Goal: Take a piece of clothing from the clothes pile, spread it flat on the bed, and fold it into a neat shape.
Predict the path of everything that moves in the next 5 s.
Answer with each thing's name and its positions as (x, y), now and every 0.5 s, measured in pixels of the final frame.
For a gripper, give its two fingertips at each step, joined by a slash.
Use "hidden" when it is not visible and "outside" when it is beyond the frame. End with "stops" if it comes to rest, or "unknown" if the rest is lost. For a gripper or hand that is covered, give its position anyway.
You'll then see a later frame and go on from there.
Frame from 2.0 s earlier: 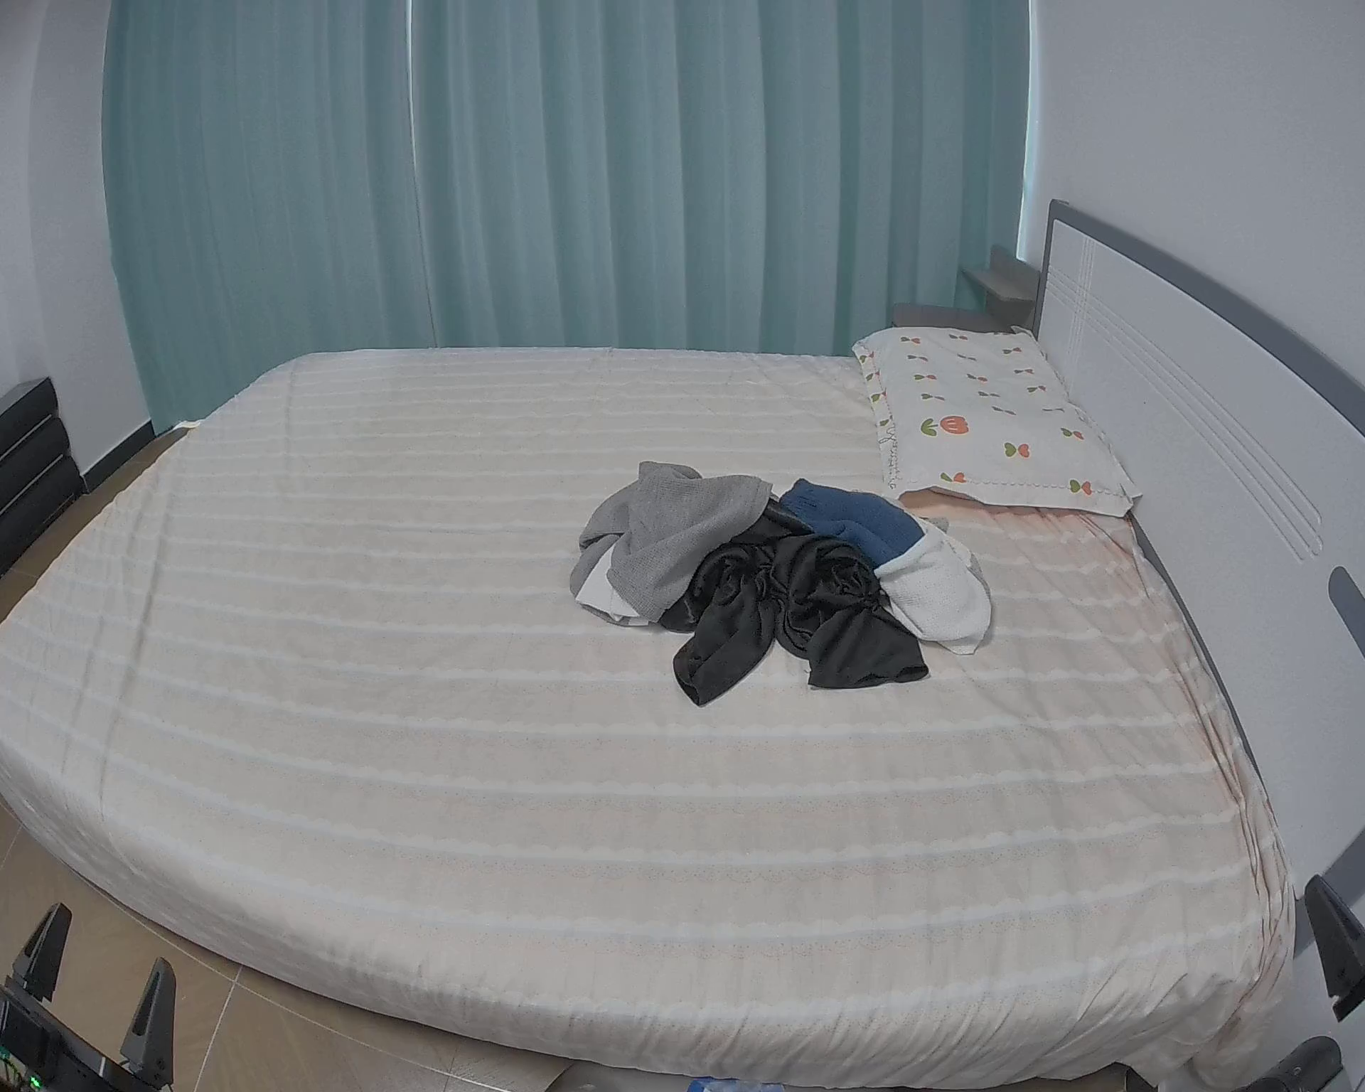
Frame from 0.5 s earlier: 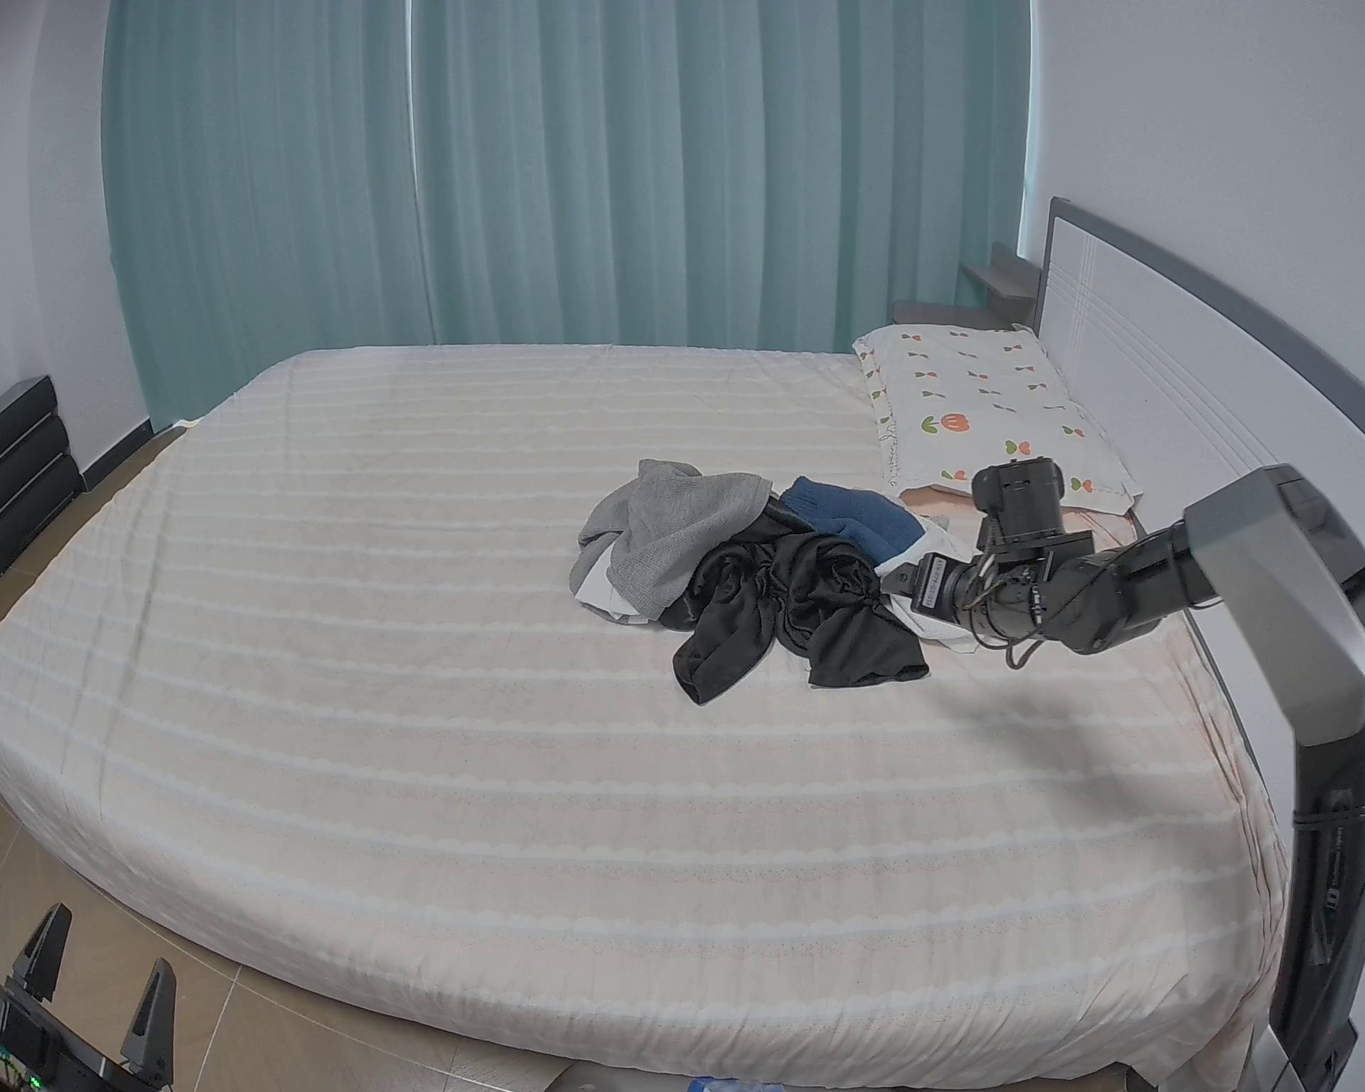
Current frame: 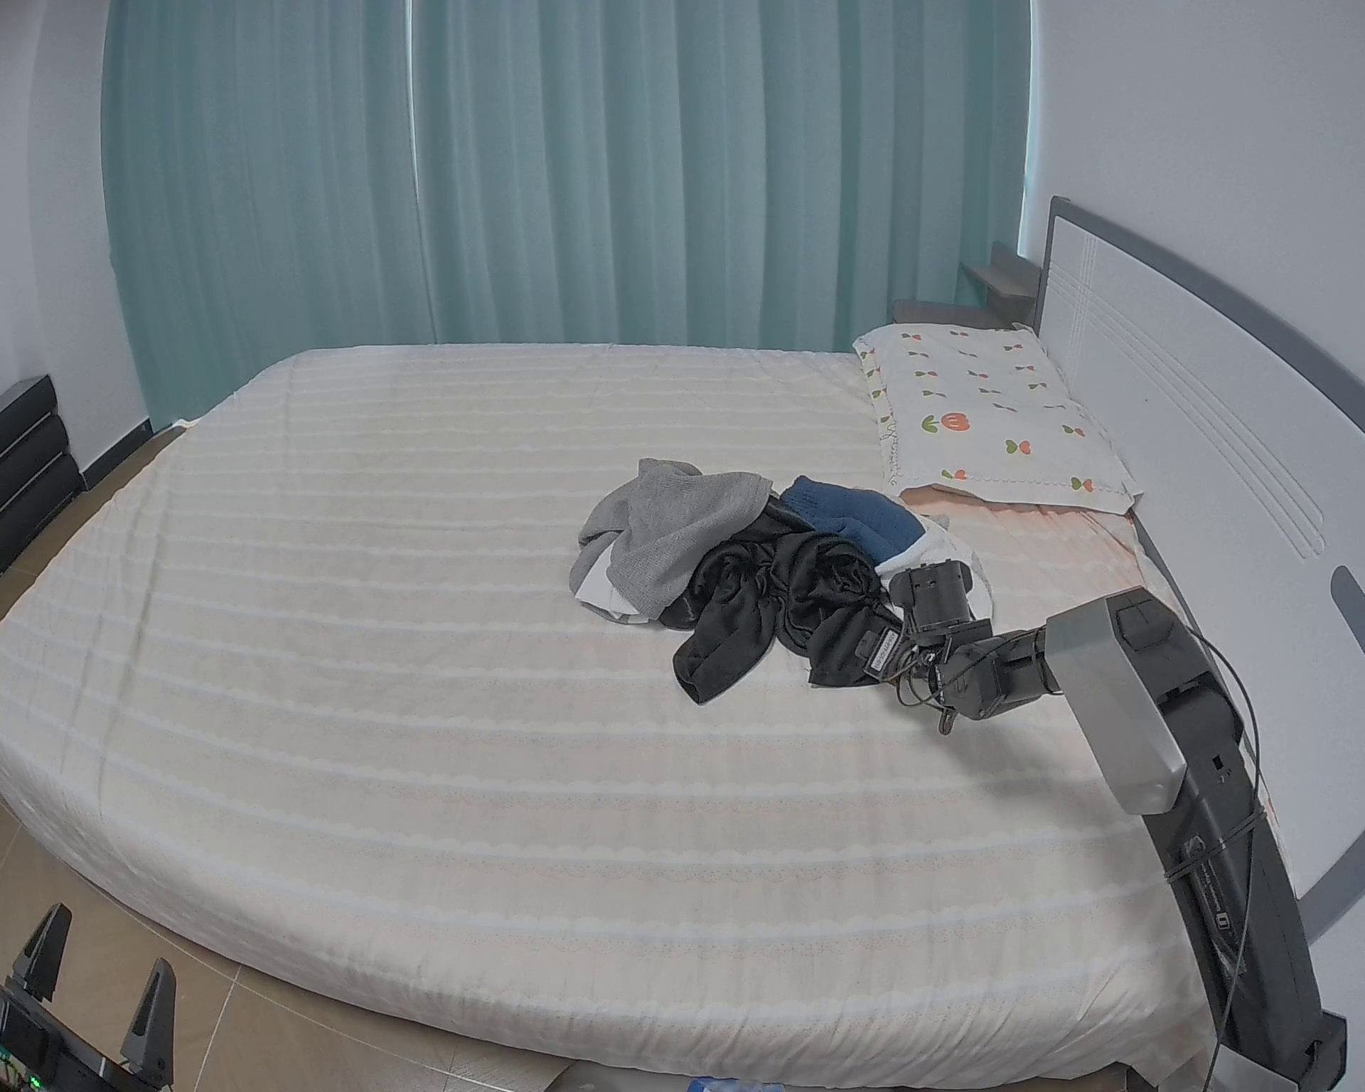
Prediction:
black T-shirt: (793, 610) (793, 610) (793, 611) (794, 617) (804, 636) (837, 678) (870, 721) (880, 733) (884, 737) stops
robot's left gripper: (68, 909)/(165, 963) (68, 909)/(165, 963) (68, 909)/(165, 963) (68, 909)/(165, 963) (68, 909)/(165, 963) (68, 909)/(165, 963) (68, 909)/(165, 964) (44, 887)/(141, 945) outside/(39, 791) (186, 738)/(291, 803) (391, 777)/(505, 812)
robot's right gripper: (868, 640)/(936, 678) (863, 636)/(927, 677) (898, 649)/(901, 652) (897, 678)/(900, 681) (910, 702)/(913, 706) (999, 616)/(1001, 620) (1067, 636)/(1067, 638) (1081, 675)/(1082, 676) (1091, 683)/(1091, 684) (1093, 686)/(1093, 687) (1085, 695)/(1085, 697)

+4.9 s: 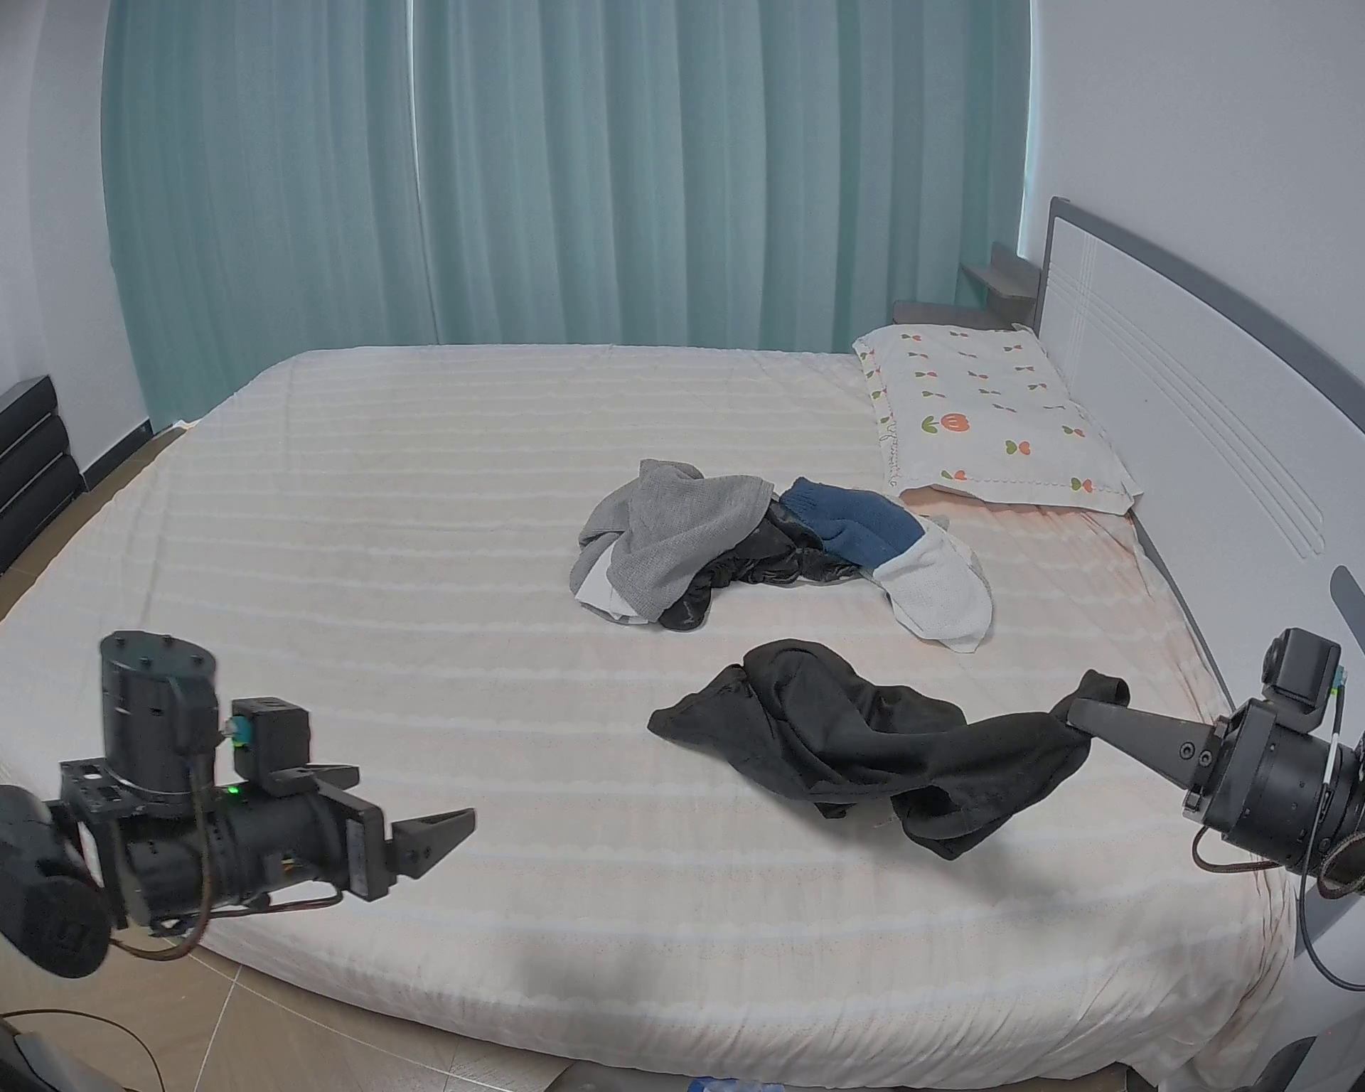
black T-shirt: (883, 746) (883, 746) (890, 694) (898, 657) (909, 643) (914, 653) (912, 703) (861, 741) (797, 772) (756, 805) (748, 797)
robot's left gripper: (354, 776)/(466, 819) (537, 754)/(650, 770) (632, 751)/(739, 762) (694, 730)/(803, 729) (668, 692)/(770, 678) (665, 696)/(758, 672) (679, 734)/(685, 732) (600, 692)/(606, 688) (541, 694)/(547, 688) (531, 739)/(537, 734) (534, 756)/(540, 750)
robot's right gripper: (1086, 694)/(1086, 696) (1085, 691)/(1086, 693) (1043, 505)/(1045, 508) (974, 423)/(976, 427) (1027, 319)/(1028, 324) (1064, 323)/(1065, 329) (1051, 395)/(1052, 399) (1040, 454)/(1041, 458) (995, 562)/(997, 566) (967, 642)/(970, 645) (961, 657)/(964, 659)

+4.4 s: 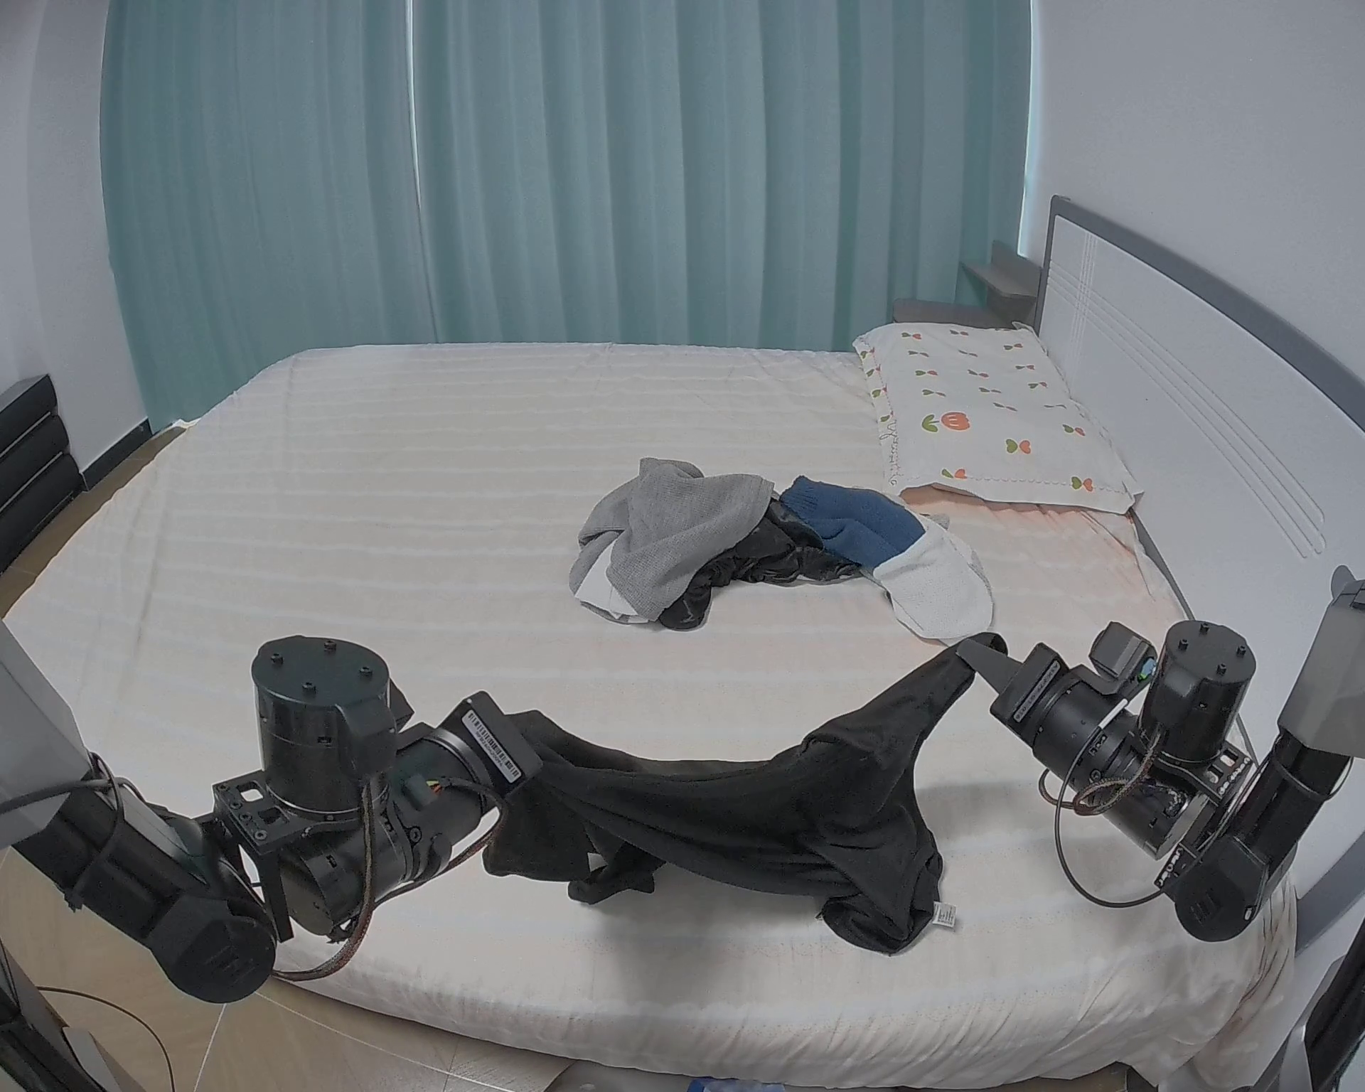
black T-shirt: (757, 806) (750, 799) (742, 791) (736, 783) (739, 779) (745, 780) (754, 773) (756, 766) (748, 762) stops
robot's left gripper: (533, 728)/(539, 723) (534, 753)/(539, 748) (539, 762)/(545, 757) (543, 761)/(548, 756) (536, 746)/(541, 741) (523, 714)/(528, 708) (492, 669)/(496, 662) (469, 639)/(472, 633) (453, 623)/(457, 617) (444, 608)/(448, 601) (444, 608)/(448, 601)
robot's right gripper: (970, 636)/(973, 639) (961, 655)/(963, 658) (961, 657)/(963, 660) (960, 658)/(963, 660) (959, 661)/(962, 664) (961, 653)/(964, 656) (970, 628)/(973, 631) (976, 606)/(978, 610) (982, 596)/(984, 600) (987, 588)/(989, 592) (1001, 581)/(1003, 584)

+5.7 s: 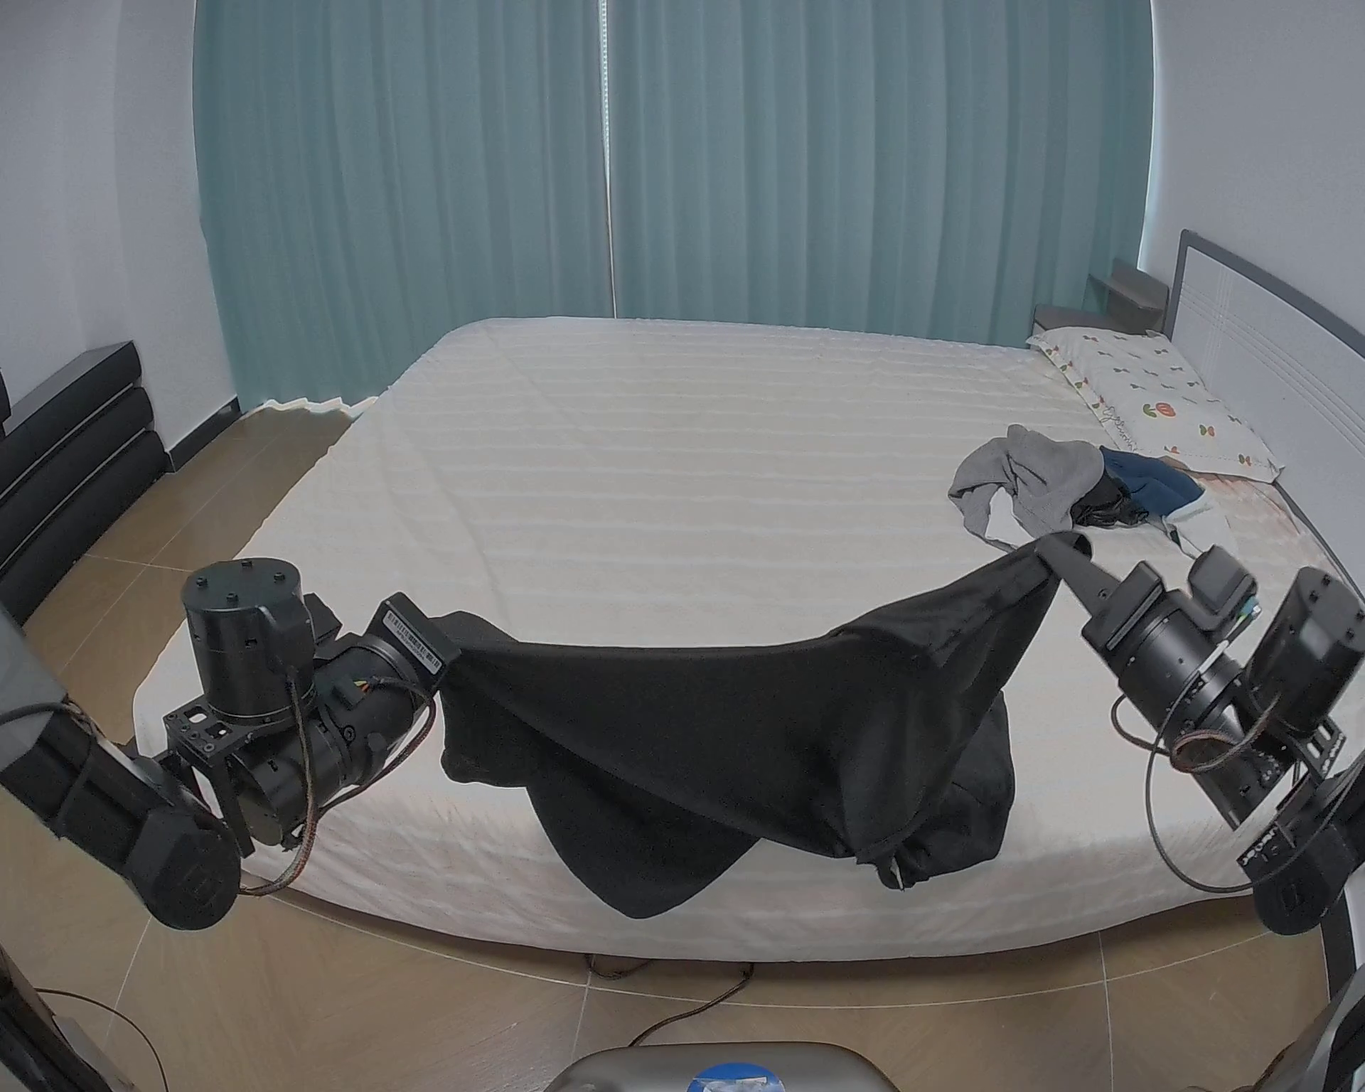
black T-shirt: (751, 736) (755, 651) (767, 645) (778, 642) (753, 734) (740, 783) (734, 793) (727, 802) stops
robot's left gripper: (460, 631)/(465, 625) (431, 559)/(435, 552) (460, 499)/(465, 491) (525, 508)/(530, 502) (567, 543)/(572, 537) (579, 603)/(589, 591) (533, 712)/(595, 649) (478, 667)/(526, 596) (488, 752)/(549, 689) (440, 767)/(498, 697) (400, 791)/(440, 709)
robot's right gripper: (1053, 534)/(1055, 537) (1156, 344)/(1158, 348) (1167, 227)/(1170, 233) (1081, 297)/(1084, 301) (997, 413)/(1000, 416) (942, 523)/(951, 531) (911, 602)/(975, 640) (959, 542)/(1010, 596) (944, 604)/(998, 653) (933, 629)/(987, 675) (917, 673)/(968, 720)

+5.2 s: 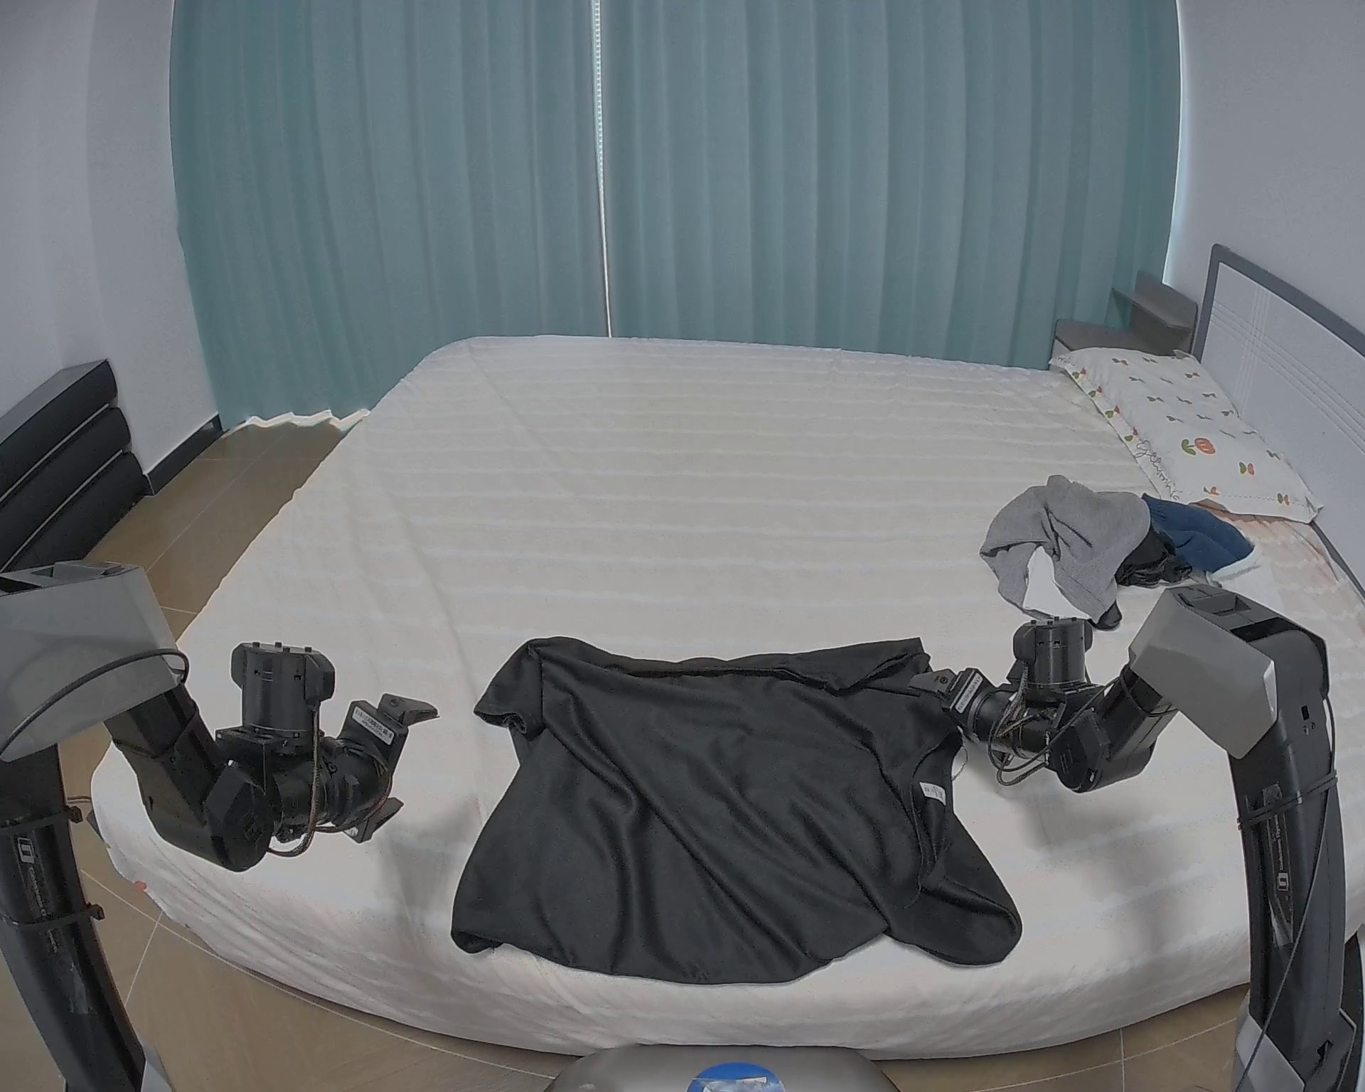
black T-shirt: (729, 810) (743, 804) (758, 789) (769, 781) stops
robot's left gripper: (398, 800)/(431, 713) (393, 798)/(426, 714) (396, 806)/(432, 726) (398, 811)/(435, 732) (398, 813)/(435, 734) (399, 817)/(439, 739) (432, 863)/(489, 797) (431, 875)/(495, 818) (449, 875)/(524, 830) (474, 885)/(547, 850) (476, 841)/(480, 838)
robot's right gripper: (918, 675)/(968, 723) (949, 677)/(951, 680) (1013, 596)/(1015, 600) (1039, 587)/(1041, 591) (1016, 587)/(1046, 647) (1011, 634)/(1048, 700) (1001, 743)/(1048, 787) (996, 781)/(1049, 816) (994, 790)/(1047, 825) (993, 791)/(1047, 826) (983, 779)/(1036, 814)

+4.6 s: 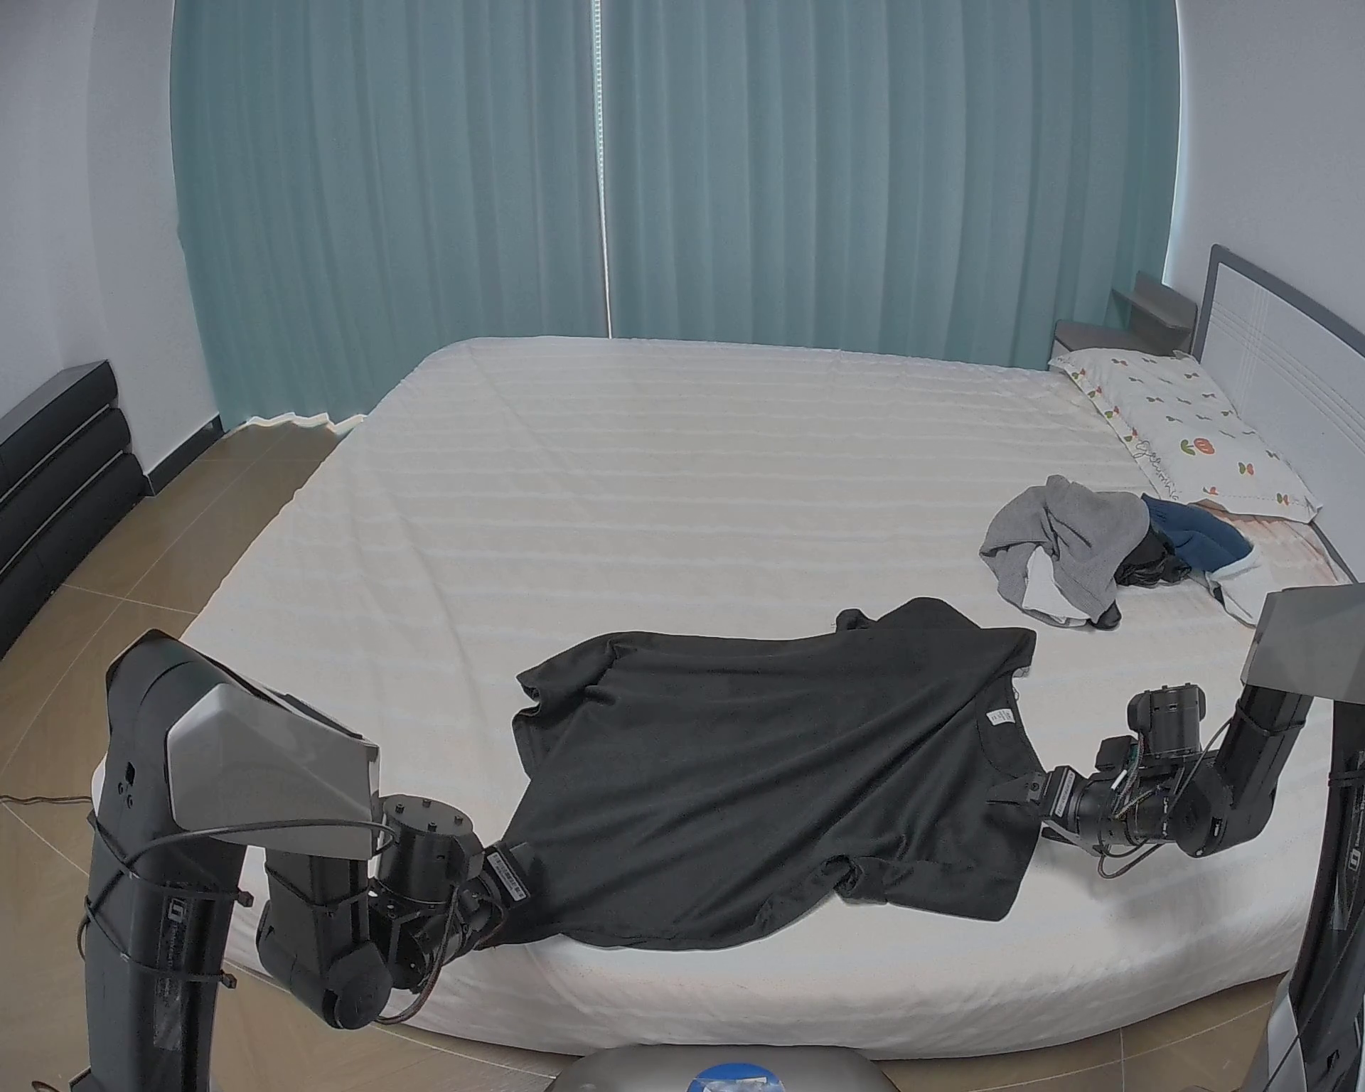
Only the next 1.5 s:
robot's left gripper: (479, 873)/(526, 850) (477, 844)/(482, 841) (453, 868)/(530, 825) (494, 865)/(510, 857)

